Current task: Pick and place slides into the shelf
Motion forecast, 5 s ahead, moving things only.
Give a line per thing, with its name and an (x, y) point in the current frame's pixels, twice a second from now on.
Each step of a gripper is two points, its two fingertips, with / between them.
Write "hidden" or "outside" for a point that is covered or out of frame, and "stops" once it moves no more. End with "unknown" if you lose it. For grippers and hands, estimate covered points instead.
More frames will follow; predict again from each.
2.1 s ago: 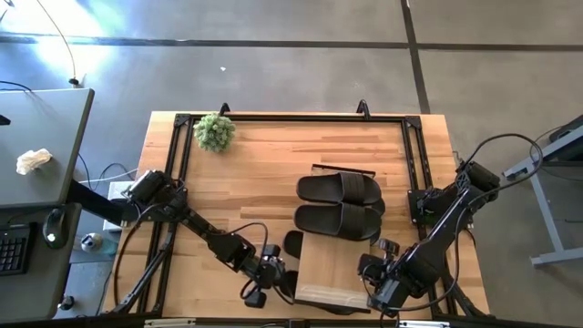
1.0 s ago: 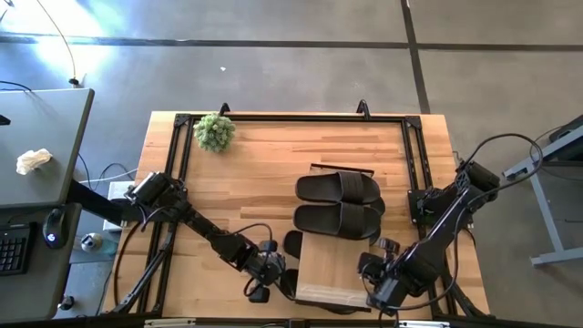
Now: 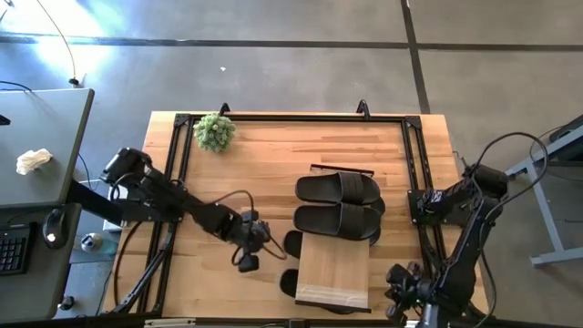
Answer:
black slide sandal: (322, 251) (322, 251) (322, 251) (322, 251) (322, 251) (322, 251) (324, 254) (324, 254) (324, 254) (325, 254) (333, 259)
robot's left gripper: (263, 249)/(263, 249) (267, 233)/(267, 233) (264, 232)/(264, 232) (269, 237)/(269, 237) (281, 231)/(281, 231) (283, 234)/(283, 234) (283, 237)/(283, 237) (282, 232)/(282, 232) (278, 241)/(278, 241) (286, 243)/(286, 243) (292, 247)/(292, 247)
robot's right gripper: (386, 294)/(386, 294) (371, 281)/(371, 281) (365, 280)/(366, 280) (361, 273)/(365, 271) (370, 275)/(372, 273) (384, 258)/(384, 258) (373, 262)/(373, 262) (374, 262)/(374, 262) (374, 263)/(374, 263) (369, 264)/(369, 264) (364, 263)/(364, 263)

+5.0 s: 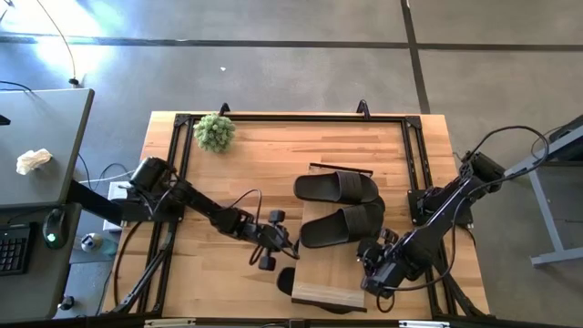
robot's left gripper: (292, 247)/(292, 247) (286, 245)/(286, 245) (270, 259)/(270, 259) (267, 263)/(267, 263) (268, 266)/(268, 266) (268, 266)/(268, 266) (263, 269)/(263, 269) (269, 273)/(269, 273) (275, 280)/(275, 280) (279, 284)/(279, 284) (279, 283)/(279, 283)
robot's right gripper: (364, 263)/(364, 263) (375, 262)/(375, 262) (388, 296)/(388, 296) (372, 289)/(372, 289) (371, 288)/(371, 288) (366, 281)/(366, 281) (366, 281)/(366, 281) (366, 301)/(366, 301) (365, 303)/(365, 303) (363, 300)/(363, 300) (362, 294)/(362, 294)

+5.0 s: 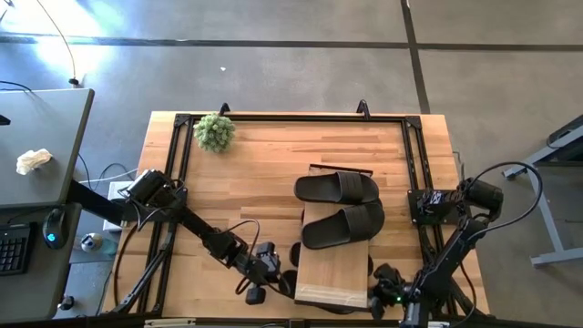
robot's right gripper: (362, 294)/(362, 294) (371, 301)/(371, 300) (363, 308)/(367, 305) (364, 300)/(368, 296) (357, 307)/(360, 305) (358, 306)/(361, 303) (355, 301)/(359, 298) (353, 297)/(357, 294) (355, 294)/(355, 294) (360, 291)/(361, 291) (367, 290)/(367, 290)

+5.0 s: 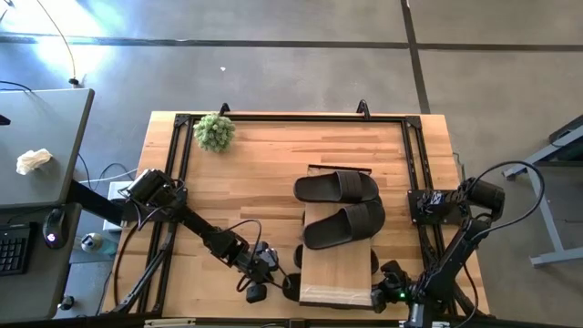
robot's left gripper: (273, 283)/(273, 283) (281, 289)/(281, 289) (285, 286)/(285, 286) (285, 285)/(285, 285) (286, 285)/(286, 285) (286, 283)/(286, 283) (286, 283)/(286, 283) (287, 283)/(287, 283) (289, 286)/(289, 286) (293, 286)/(293, 286) (294, 284)/(294, 284)
robot's right gripper: (367, 290)/(367, 290) (368, 289)/(368, 289) (368, 289)/(368, 289) (371, 294)/(374, 291) (384, 313)/(385, 309) (378, 315)/(378, 315) (372, 311)/(372, 311) stops

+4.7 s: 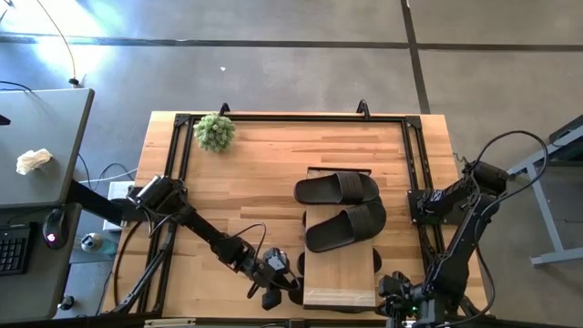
robot's left gripper: (294, 286)/(294, 286) (292, 283)/(292, 283) (285, 273)/(285, 273) (283, 252)/(283, 252) (279, 232)/(279, 232) (279, 225)/(279, 225) (284, 225)/(284, 225) (289, 237)/(289, 237) (293, 241)/(293, 241) (305, 247)/(305, 247) (307, 243)/(307, 243)
robot's right gripper: (373, 311)/(373, 311) (377, 301)/(377, 301) (392, 274)/(392, 274) (388, 252)/(388, 252) (383, 246)/(383, 246) (389, 226)/(389, 226) (387, 221)/(387, 221) (395, 224)/(395, 224) (390, 224)/(390, 224) (387, 220)/(387, 220) (382, 226)/(382, 226)

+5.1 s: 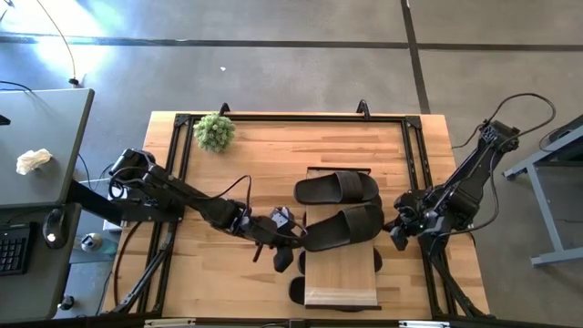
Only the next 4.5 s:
robot's left gripper: (307, 242)/(307, 242) (303, 230)/(303, 230) (304, 220)/(304, 220) (297, 214)/(297, 214) (287, 214)/(287, 214) (274, 214)/(274, 214) (269, 215)/(269, 215) (267, 214)/(267, 214) (270, 214)/(270, 214) (272, 196)/(272, 196)
robot's right gripper: (382, 228)/(382, 228) (380, 232)/(380, 232) (379, 230)/(379, 230) (378, 229)/(378, 229) (383, 232)/(383, 232) (407, 209)/(407, 209) (397, 191)/(397, 191) (394, 176)/(394, 176) (388, 181)/(388, 181) (385, 197)/(385, 197)

